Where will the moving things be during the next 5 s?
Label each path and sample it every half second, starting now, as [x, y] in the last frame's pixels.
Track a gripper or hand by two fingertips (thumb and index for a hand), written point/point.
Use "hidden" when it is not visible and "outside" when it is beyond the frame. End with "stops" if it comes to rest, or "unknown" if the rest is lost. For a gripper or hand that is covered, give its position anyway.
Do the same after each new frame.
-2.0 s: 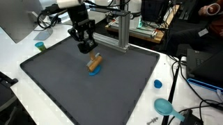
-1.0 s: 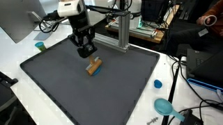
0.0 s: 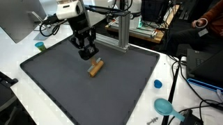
wooden roller: [95, 66] [102, 69] [97, 57] [101, 51] [99, 56] [97, 61] [97, 66] [96, 67] stops
white VR controller: [201, 23] [209, 13] hidden [216, 18] [216, 15] [214, 17] [211, 20] [210, 22] [211, 26] [210, 29] [211, 29]
human hand: [197, 22]/[193, 26] [203, 12]/[199, 18] outside [210, 16]/[204, 22] [210, 13]/[204, 18] [208, 14]/[202, 19] [205, 17]/[200, 21] [205, 19]/[200, 23] [206, 22]/[202, 26] [206, 26]/[202, 30] [206, 25]/[202, 29]
gripper: [86, 53]/[93, 49] [91, 56]/[97, 51] [87, 39]/[94, 35] [96, 31]/[102, 28] [97, 40]/[103, 35] [90, 45]/[97, 40] [92, 53]/[98, 49] [89, 54]/[96, 50] stops

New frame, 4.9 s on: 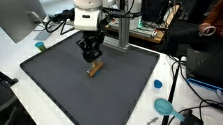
wooden roller: [95, 67] [95, 67] [95, 67] [95, 68] [94, 67] [93, 66] [85, 59] [87, 57] [86, 37] [97, 25] [97, 24]
white VR controller: [209, 31] [216, 24] [213, 29] [210, 31] [209, 31] [209, 31] [206, 26] hidden hidden hidden hidden
human hand: [205, 27]/[201, 31] [210, 21]/[205, 25] [208, 25]/[204, 30] [206, 26]/[202, 31] [205, 27]/[201, 31] [205, 27]/[201, 32] [202, 22]/[199, 27] outside outside outside outside
gripper: [90, 55]/[97, 51] [90, 55]/[97, 51] [91, 57]/[98, 53] [90, 57]/[98, 53] [89, 55]/[96, 52] [88, 55]/[96, 52] [83, 52]/[90, 49] [78, 47]/[86, 45] [74, 15]/[84, 13] [87, 3]/[96, 2] [88, 2]/[96, 2]

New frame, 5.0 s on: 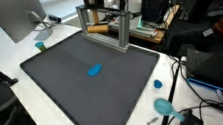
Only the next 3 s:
wooden roller: [97, 24] [97, 24] [103, 22] [105, 22] [107, 22] [109, 23] [112, 25]
gripper: [88, 2]/[96, 2] [88, 2]/[95, 2] [96, 1]/[102, 2] [98, 1]/[104, 2] [102, 3]/[108, 4] [105, 3]/[111, 4] [104, 1]/[115, 2]

